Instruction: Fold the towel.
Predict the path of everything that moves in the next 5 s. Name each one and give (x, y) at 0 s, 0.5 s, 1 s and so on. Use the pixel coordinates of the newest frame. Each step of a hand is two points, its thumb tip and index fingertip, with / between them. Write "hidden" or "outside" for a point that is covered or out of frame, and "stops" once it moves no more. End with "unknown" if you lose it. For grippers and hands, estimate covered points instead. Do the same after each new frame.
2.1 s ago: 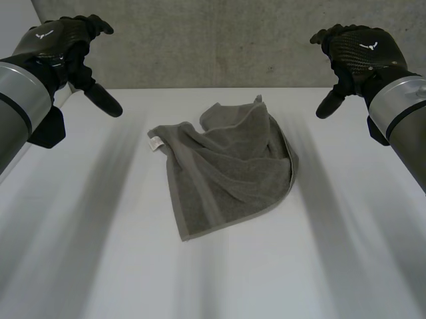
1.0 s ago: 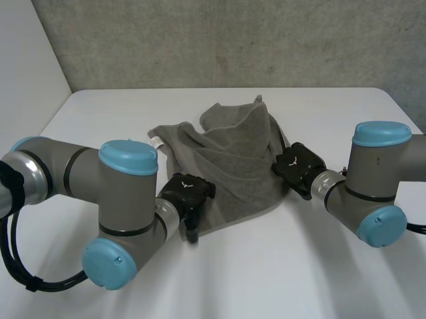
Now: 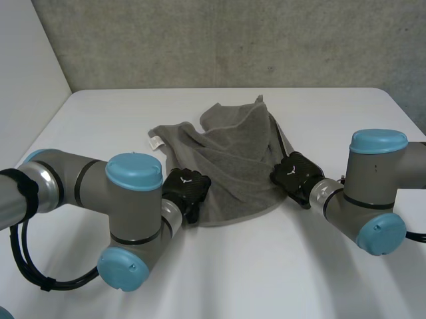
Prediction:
grey towel: (226, 164) (225, 154) (220, 152) (201, 155) (176, 159) (190, 184) (190, 185) (183, 181) (230, 140) (223, 130) (223, 92)
left hand: (192, 221)/(202, 201) (186, 203)/(200, 177) (170, 186)/(186, 153) (135, 164)/(149, 131) (95, 140)/(103, 110) (81, 158)/(87, 135) (85, 165)/(90, 142) (87, 157)/(91, 133) (70, 85)/(71, 60) (95, 61)/(100, 39) (104, 90)/(107, 69)
right hand: (285, 191)/(273, 179) (289, 178)/(273, 162) (287, 169)/(272, 153) (285, 155)/(270, 140) (286, 138)/(270, 123) (288, 171)/(257, 125) (313, 205)/(292, 169) (306, 158)/(296, 146) (382, 70)/(363, 52) (335, 47)/(324, 28) (320, 102)/(300, 73)

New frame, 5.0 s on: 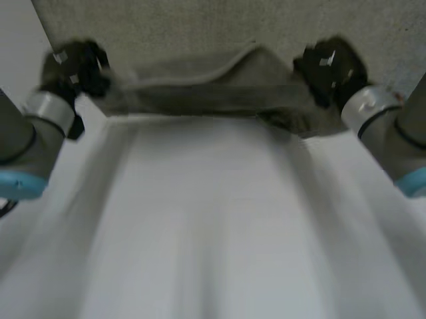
grey towel: (223, 92) (210, 161) (208, 173) (206, 185) (207, 193) (211, 194) (214, 178) (216, 137) (219, 96) (206, 37) (221, 144)
left hand: (104, 90)/(107, 69) (97, 189)/(104, 170) (89, 183)/(95, 164) (82, 176)/(85, 158) (77, 173)/(79, 155) (76, 174)/(78, 156) (76, 152)/(78, 134) (77, 96)/(79, 79) (78, 40)/(79, 23) (71, 29)/(72, 10) (95, 142)/(97, 123)
right hand: (320, 102)/(300, 73) (304, 193)/(287, 175) (314, 194)/(296, 175) (325, 195)/(306, 175) (335, 203)/(317, 183) (345, 221)/(331, 202) (351, 232)/(339, 213) outside outside (367, 35)/(355, 12) (351, 141)/(333, 115)

